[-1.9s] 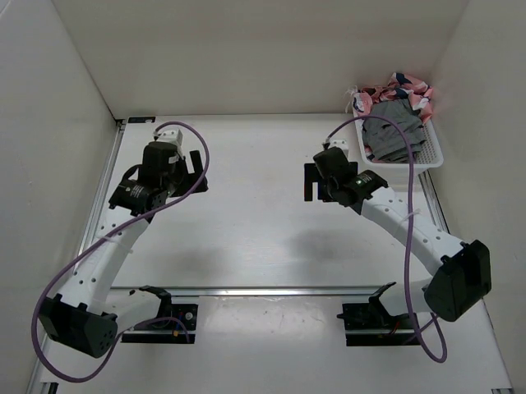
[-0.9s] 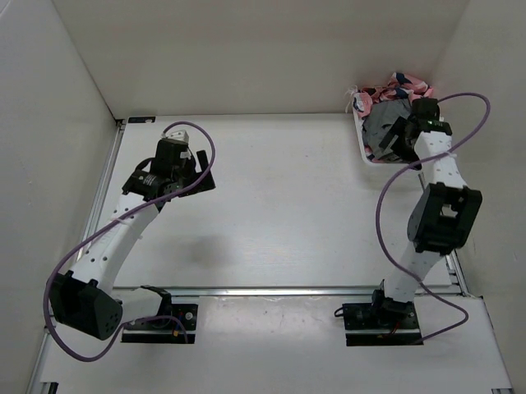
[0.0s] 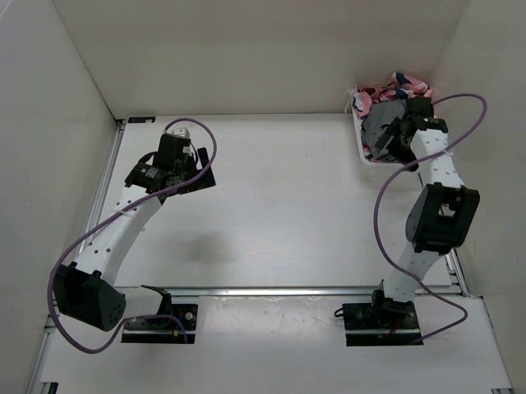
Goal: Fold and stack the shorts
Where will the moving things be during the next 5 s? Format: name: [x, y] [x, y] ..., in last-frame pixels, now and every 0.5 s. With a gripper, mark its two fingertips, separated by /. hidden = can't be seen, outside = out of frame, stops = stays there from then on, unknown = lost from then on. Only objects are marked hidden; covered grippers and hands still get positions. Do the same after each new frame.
grey shorts: [392, 131] [392, 131] [392, 132] [371, 118] [282, 195] [271, 204] [271, 205] [275, 189] [297, 172] [295, 172] [290, 165]
robot's left gripper: [185, 188]/[213, 181] [185, 188]/[212, 182] [182, 186]/[210, 179] [168, 155]/[195, 144] [155, 155]/[180, 141] [215, 187]/[239, 181] [234, 188]/[236, 187] [219, 149]/[219, 149] [216, 164]/[239, 155] [232, 194]/[254, 187] [248, 169]/[248, 168]
robot's right gripper: [381, 153]/[404, 168] [378, 117]/[399, 131] [388, 137]/[388, 137] [363, 61]/[363, 61] [282, 178]/[302, 171] [287, 218]/[313, 219] [260, 246]/[279, 240] [301, 182]/[302, 182] [323, 186]/[324, 186] [332, 199]/[333, 199] [339, 191]/[339, 191]

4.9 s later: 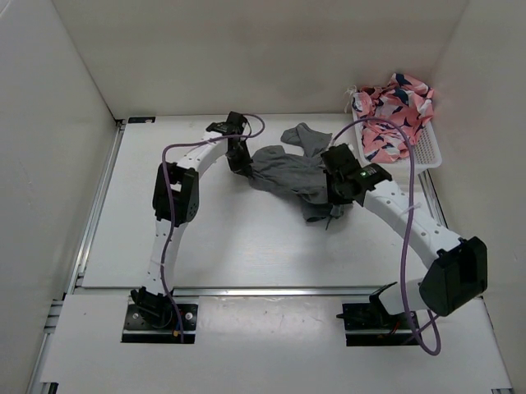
grey shorts: [298, 172] [246, 126] [227, 174] [226, 200] [226, 200] [231, 179] [244, 191] [252, 211] stops
robot's left gripper: [250, 175]/[250, 175] [161, 78]/[161, 78] [173, 206]/[173, 206] [165, 197]/[165, 197] [163, 200]/[163, 199] [161, 178]/[161, 178] [186, 227]/[187, 227] [170, 233]/[192, 214] [167, 165]/[187, 151] [184, 173]/[204, 163] [199, 161]/[200, 161]
robot's right gripper: [337, 198]/[337, 198] [320, 103]/[321, 103] [297, 246]/[316, 237] [288, 240]/[306, 253] [269, 242]/[278, 255] [299, 185]/[299, 185] [325, 235]/[337, 244] [327, 234]/[345, 246] [316, 192]/[332, 198] [309, 169]/[328, 173] [316, 163]/[316, 163]

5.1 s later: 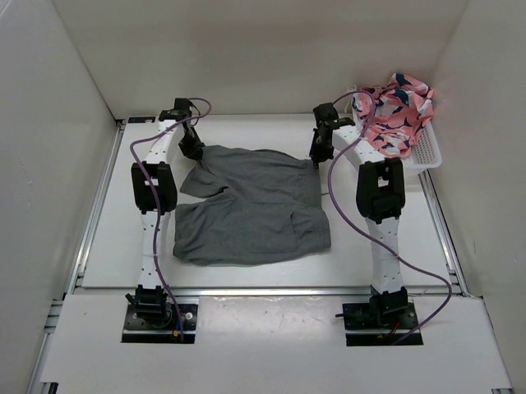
grey shorts: [251, 208] [250, 203] [250, 202] [250, 202] [250, 201] [250, 199] [247, 186] [246, 169] [250, 169] [251, 171] [247, 195]
robot's left gripper: [199, 159]/[199, 159] [174, 150]/[194, 138] [164, 220]/[186, 203] [180, 263]/[194, 248] [186, 244]/[186, 244] [182, 239]/[182, 239] [172, 181]/[172, 181] [176, 136]/[185, 128] [175, 169]/[196, 156] [189, 190]/[193, 187] [176, 213]/[183, 209]
robot's right gripper: [316, 161]/[316, 161] [301, 144]/[321, 150] [311, 198]/[328, 202] [326, 240]/[341, 253] [315, 234]/[324, 244] [320, 235]/[320, 235] [327, 208]/[327, 208] [309, 153]/[310, 154] [308, 165]/[330, 175] [309, 184]/[314, 186] [312, 216]/[316, 217]

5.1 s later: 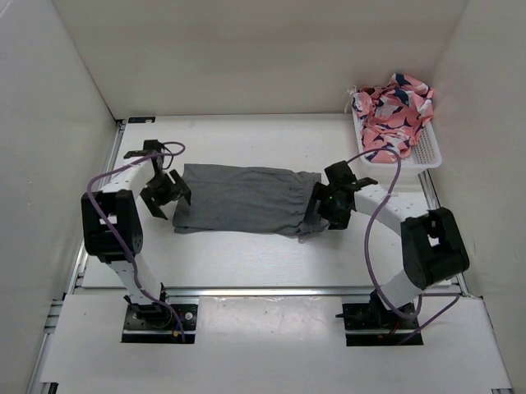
grey shorts: [247, 200] [247, 200] [251, 200] [276, 200] [278, 199] [281, 200] [279, 199] [264, 198] [247, 199] [232, 202] [229, 201]
robot's left gripper: [167, 217]/[188, 204] [163, 209]/[185, 195] [157, 206]/[176, 192] [175, 204]/[191, 194] [191, 211]/[206, 203] stops
robot's right gripper: [306, 217]/[328, 227] [308, 206]/[329, 215] [315, 206]/[315, 206] [343, 201]/[344, 202] [335, 192]/[342, 193] [341, 213]/[361, 229] [341, 216]/[343, 218] [327, 195]/[329, 196] [270, 181]/[271, 181] [239, 190]/[241, 189] [237, 183]/[238, 182]

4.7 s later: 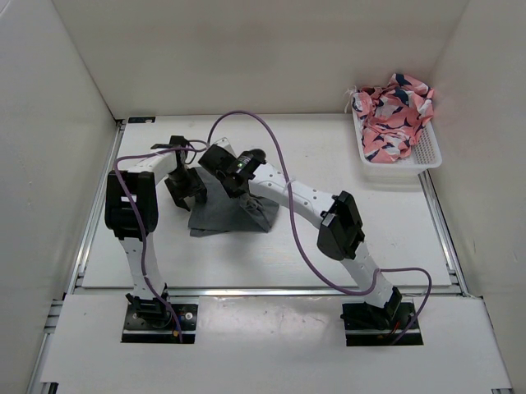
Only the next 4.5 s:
grey shorts: [232, 202] [228, 201] [227, 201] [228, 200] [228, 199] [219, 197] [213, 196] stops
robot's left gripper: [189, 210]/[204, 201] [189, 210]/[203, 201] [168, 204]/[189, 190] [169, 184]/[193, 173] [205, 181]/[227, 180] [196, 175]/[200, 174] [169, 178]/[186, 170] [189, 189]/[189, 189] [167, 162]/[184, 155] [154, 174]/[179, 163]
robot's right gripper: [240, 189]/[242, 189] [228, 175]/[230, 175] [207, 193]/[225, 180] [235, 193]/[245, 188] [266, 194]/[288, 198] [253, 194]/[272, 197] [250, 195]/[253, 195] [243, 202]/[243, 202] [254, 171]/[280, 169] [335, 182]/[362, 187]

